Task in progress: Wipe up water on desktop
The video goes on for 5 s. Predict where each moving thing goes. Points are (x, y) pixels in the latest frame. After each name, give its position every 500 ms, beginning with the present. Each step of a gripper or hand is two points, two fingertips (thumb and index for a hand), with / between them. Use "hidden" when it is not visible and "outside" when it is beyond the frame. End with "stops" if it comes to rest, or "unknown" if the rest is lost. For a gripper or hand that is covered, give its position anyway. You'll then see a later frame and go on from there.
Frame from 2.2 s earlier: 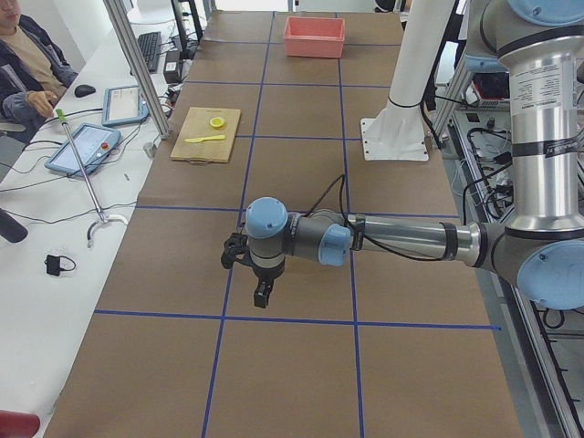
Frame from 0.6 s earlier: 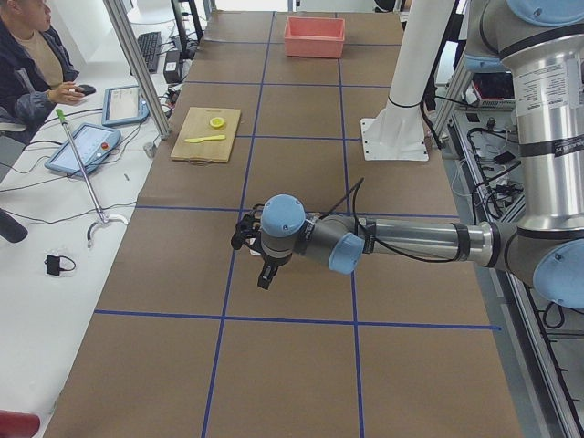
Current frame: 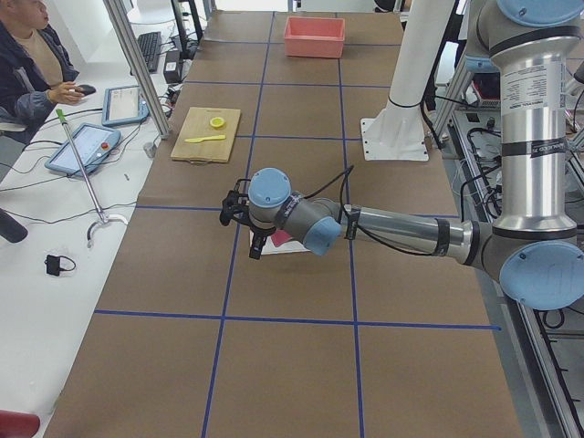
pink-red cloth: (284, 230) (284, 230) (284, 230) (284, 230) (284, 230) (282, 223) (279, 211) (275, 197) (270, 156) (264, 114) (264, 92)
human hand on the left: (77, 86)/(85, 93) (77, 86)/(85, 93) (77, 86)/(85, 93) (76, 86)/(84, 93) (75, 86)/(83, 93) (73, 86)/(80, 93) (70, 86)/(76, 93) stops
robot's left gripper: (256, 253)/(266, 225) (267, 235)/(269, 209) (273, 228)/(274, 207) (276, 228)/(276, 211) (278, 229)/(278, 212) (278, 228)/(279, 215) (278, 217)/(278, 217) (274, 186)/(274, 185) (259, 121)/(259, 121) (260, 88)/(260, 87) (261, 80)/(261, 79)
robot's right gripper: (302, 10)/(299, 4) (302, 11)/(299, 4) (302, 14)/(298, 8) (302, 15)/(299, 9) (303, 15)/(299, 9) (303, 15)/(299, 9) (303, 16)/(299, 9) (300, 16)/(296, 10) (294, 25)/(289, 22) (290, 47)/(284, 45) (296, 67)/(287, 63)

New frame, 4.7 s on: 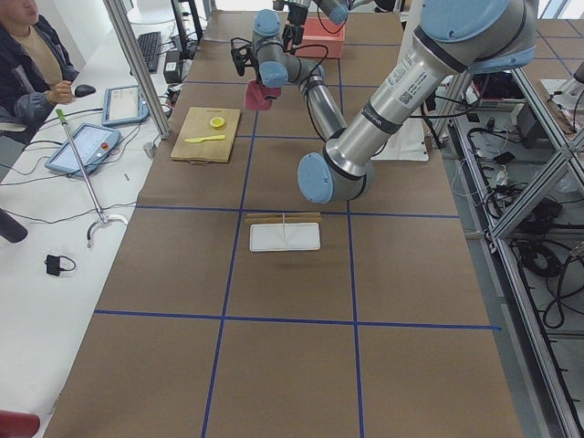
pink-red cloth: (261, 95) (267, 90) (272, 86) (277, 85) (282, 84) (292, 89) (307, 99) hidden hidden hidden hidden
robot's left gripper: (260, 83)/(260, 82) (265, 77)/(264, 76) (272, 73)/(272, 72) (280, 72)/(280, 71) (283, 71)/(283, 70) (283, 73)/(280, 66) (274, 90)/(266, 67) (267, 95)/(259, 72) (266, 96)/(258, 73) (263, 97)/(255, 73) (249, 124)/(244, 100)
robot's right gripper: (293, 57)/(286, 54) (299, 73)/(289, 69) (298, 78)/(289, 72) (295, 79)/(287, 73) (291, 79)/(288, 77) (292, 76)/(291, 75) (306, 92)/(306, 92) (323, 107)/(323, 106) (320, 92)/(320, 92) (317, 87)/(317, 86) (315, 115)/(315, 114)

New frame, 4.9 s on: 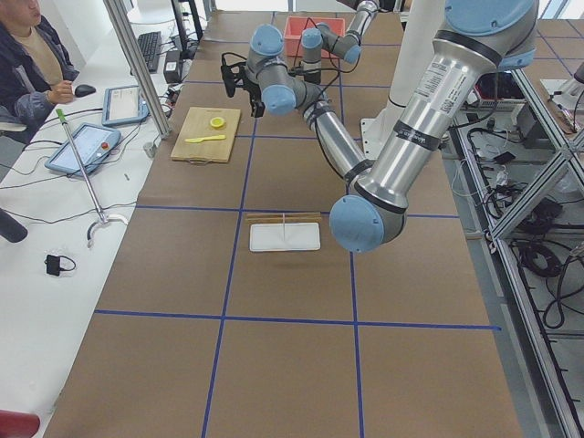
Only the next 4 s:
pink-red cloth: hidden (311, 95) (310, 76) (310, 45) (312, 18) (315, 34) stops
robot's left gripper: (254, 113)/(248, 90) (238, 158)/(238, 133) (237, 183)/(239, 157) (233, 201)/(238, 175) (233, 206)/(237, 181) (233, 207)/(237, 182) (235, 229)/(243, 204) (253, 282)/(265, 255) (263, 291)/(272, 261)
robot's right gripper: (315, 109)/(315, 108) (313, 111)/(313, 111) (313, 77)/(313, 77) (310, 40)/(310, 39) (315, 11)/(315, 11) (320, 9)/(319, 5) (318, 9)/(315, 2) (312, 10)/(308, 3) (310, 11)/(306, 4)

